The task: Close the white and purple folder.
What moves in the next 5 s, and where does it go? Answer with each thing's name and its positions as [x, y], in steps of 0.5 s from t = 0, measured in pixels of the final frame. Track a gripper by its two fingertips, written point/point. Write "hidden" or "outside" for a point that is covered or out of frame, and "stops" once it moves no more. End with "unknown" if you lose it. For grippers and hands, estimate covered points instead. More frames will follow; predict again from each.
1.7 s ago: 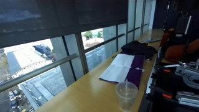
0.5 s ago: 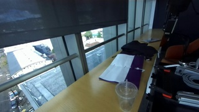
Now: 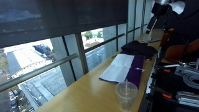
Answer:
gripper: [151, 28]/[147, 33] [140, 34]/[137, 37] [137, 34]/[135, 37] [138, 37]/[135, 40] [134, 40]/[131, 43] [131, 46]/[128, 48] [128, 50]/[126, 52] [128, 52]/[127, 54] [128, 54]/[126, 55] [128, 55]/[126, 56] [125, 56]/[125, 57]

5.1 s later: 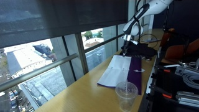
white and purple folder: [123, 72] [123, 68] [124, 64] [124, 60] [124, 56] [125, 55] [126, 58] [126, 61] stops
gripper: [124, 56]/[124, 57] [118, 55]/[118, 55] [120, 47]/[120, 47] [121, 35]/[121, 35] [121, 38]/[121, 38] [121, 42]/[121, 42] [121, 48]/[121, 50] [116, 43]/[115, 45] [123, 33]/[119, 34] [134, 29]/[131, 30] [147, 31]/[146, 34]

